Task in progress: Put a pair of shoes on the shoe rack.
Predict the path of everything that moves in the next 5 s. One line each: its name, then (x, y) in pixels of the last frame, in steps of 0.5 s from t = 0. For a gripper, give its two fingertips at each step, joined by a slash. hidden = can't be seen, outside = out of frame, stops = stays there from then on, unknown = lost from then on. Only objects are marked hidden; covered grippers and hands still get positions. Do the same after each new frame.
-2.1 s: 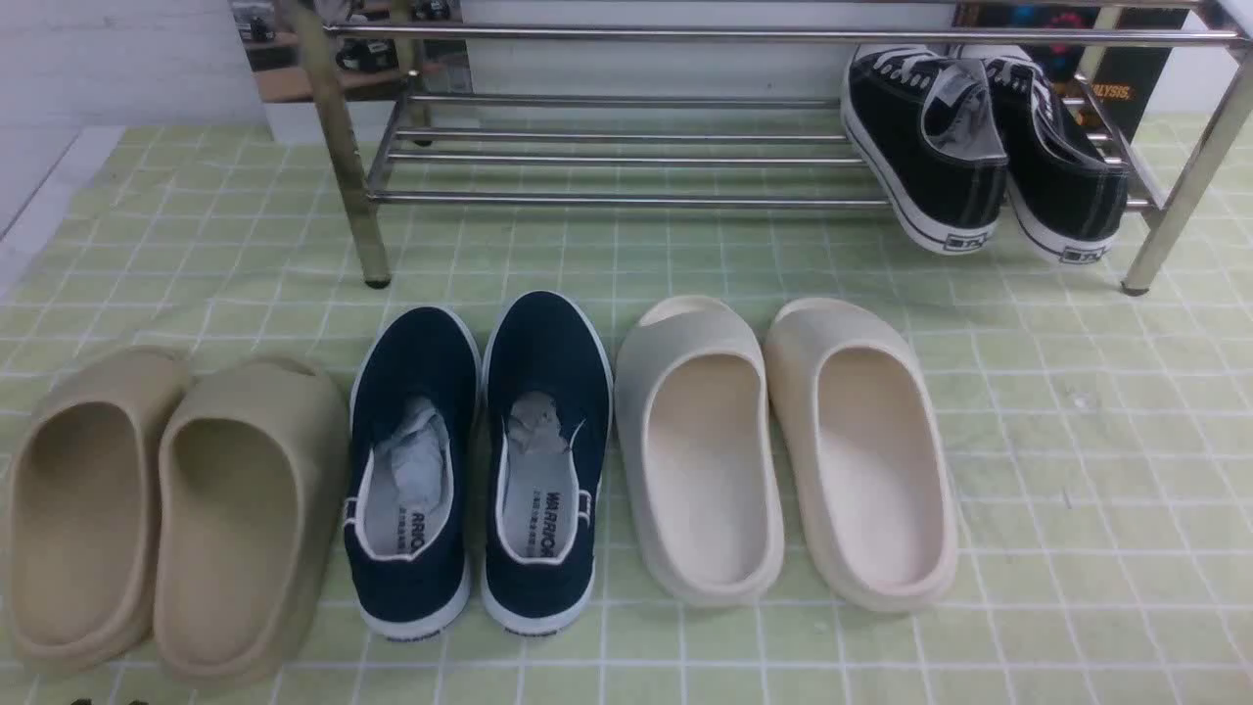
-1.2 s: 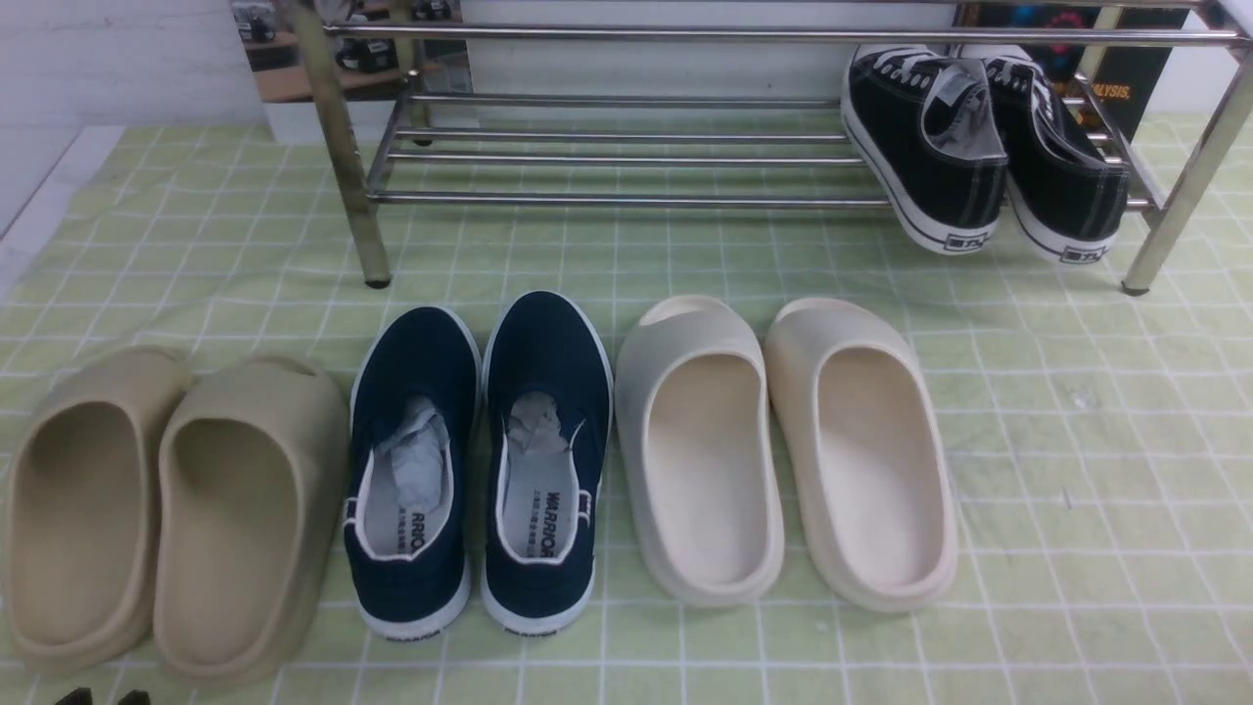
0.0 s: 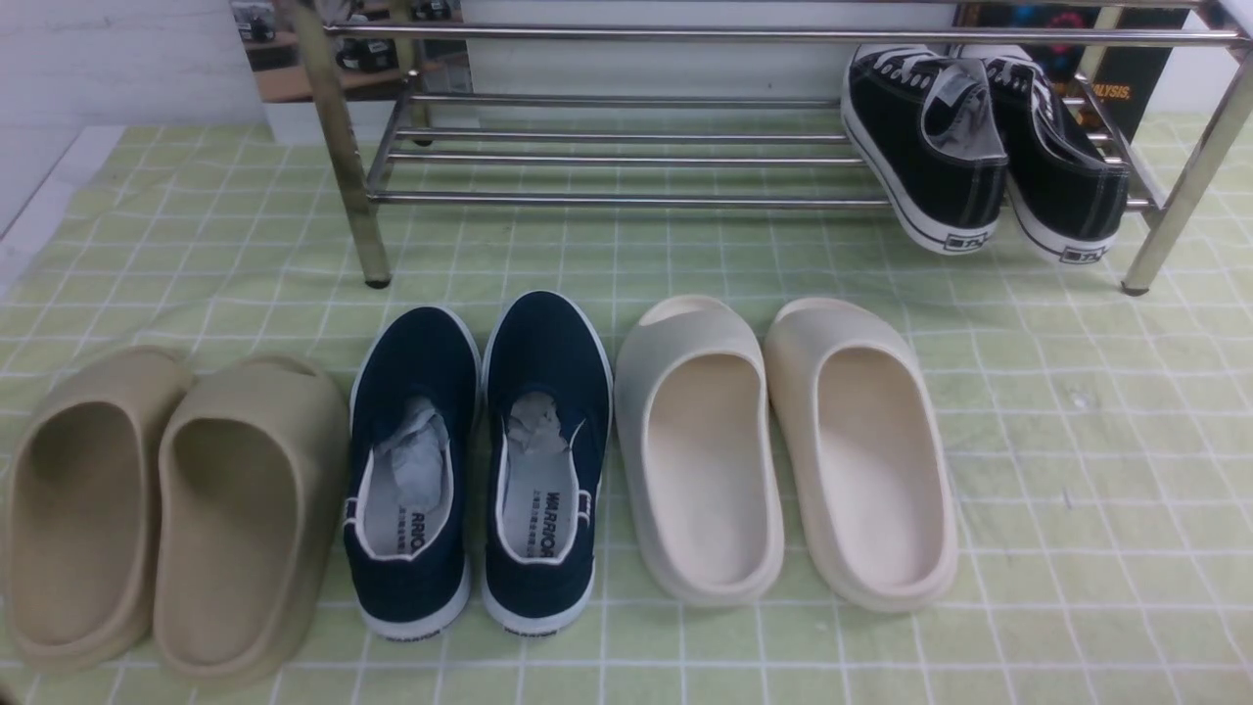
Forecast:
navy canvas shoe: (413, 470) (413, 470) (425, 436) (454, 351) (484, 265) (529, 184) (547, 140) (536, 135) stops
robot's left gripper: outside (258, 440)/(258, 439) (357, 483)/(398, 473) (382, 477)/(387, 476) (422, 251)/(426, 250) (506, 161)/(510, 160) (508, 107)/(534, 97) (443, 108)/(498, 98) (652, 197)/(652, 197) (592, 197)/(592, 197) (523, 180)/(523, 180)

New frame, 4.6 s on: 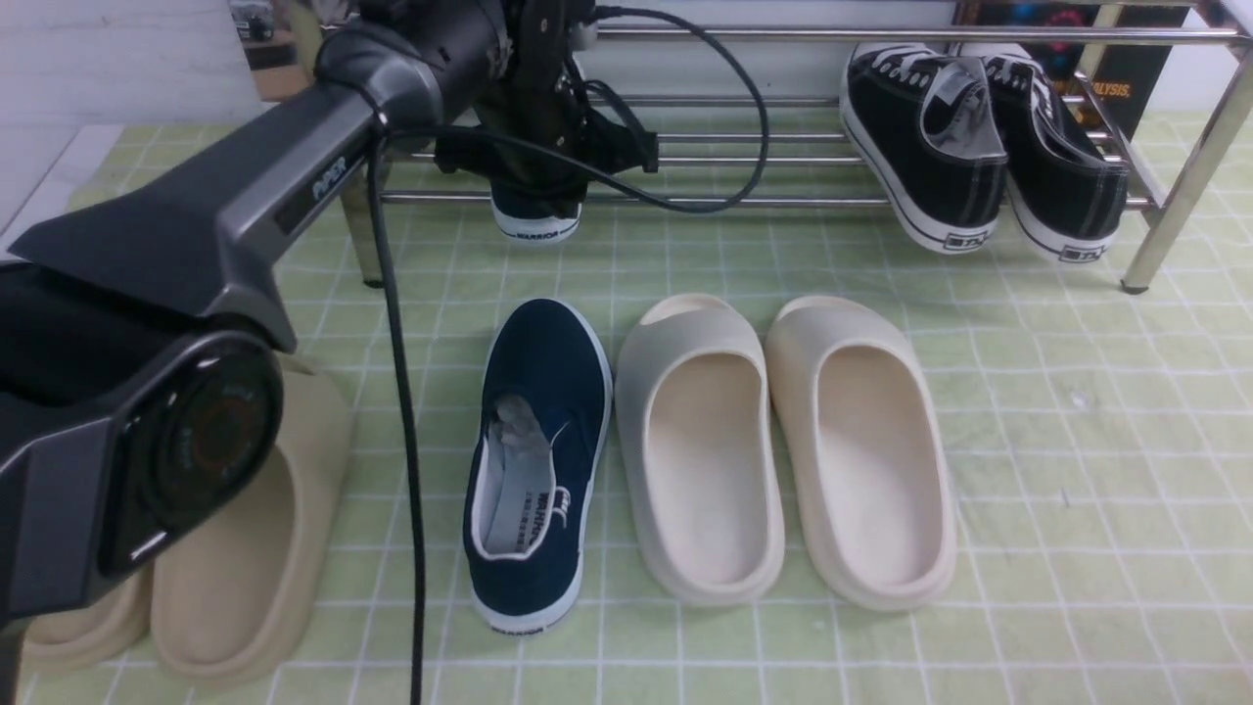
navy canvas shoe: (536, 464) (536, 464) (536, 464) (563, 414) (606, 330) (650, 247) (666, 153) (656, 125) (660, 152) stops
robot's left gripper: (585, 201)/(585, 201) (543, 187)/(543, 187) (478, 322)/(478, 322) (466, 473)/(525, 461) (478, 415)/(480, 415) (620, 250)/(621, 249) (648, 165)/(650, 164) (642, 142)/(645, 140) (642, 166)/(652, 162) (628, 114)/(671, 99) (672, 181)/(672, 181)

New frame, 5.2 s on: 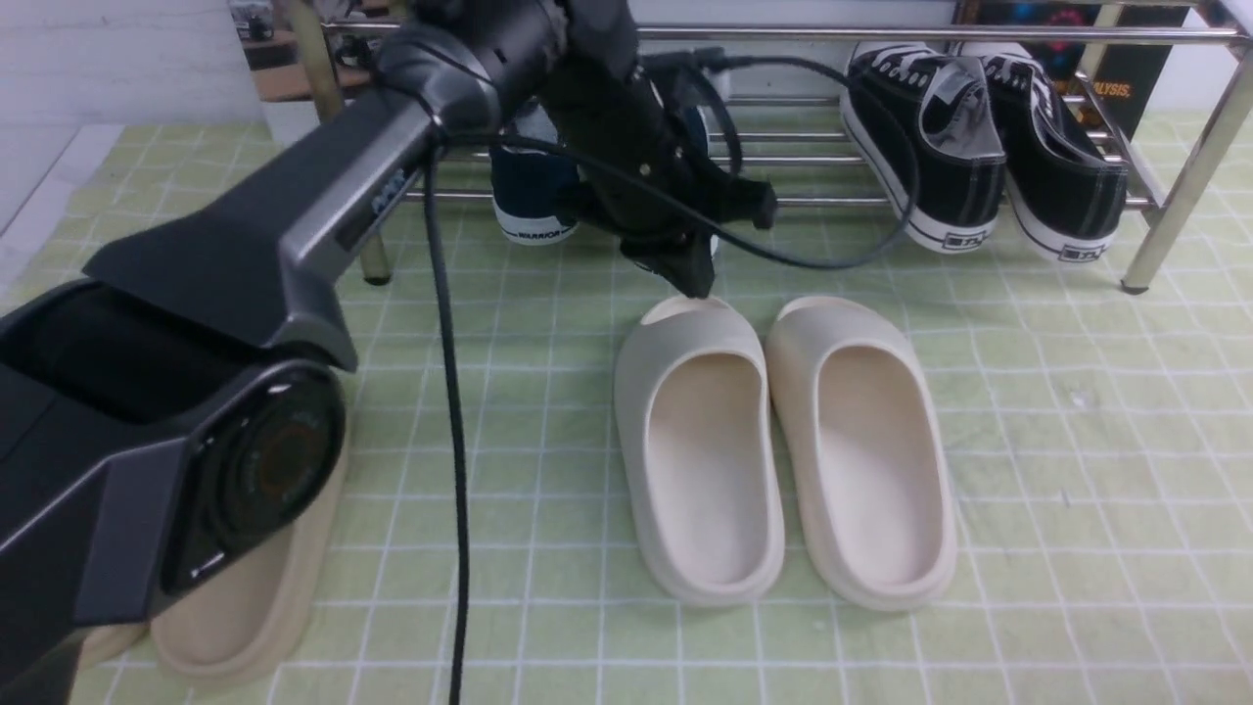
navy canvas shoe: (660, 161) (646, 144) stops
robot's left gripper: (718, 277)/(718, 277) (692, 237)/(692, 237) (651, 201)/(651, 201) (485, 21)/(485, 21) (344, 411)/(345, 411) (347, 537)/(347, 537) (205, 672)/(205, 672) outside stops

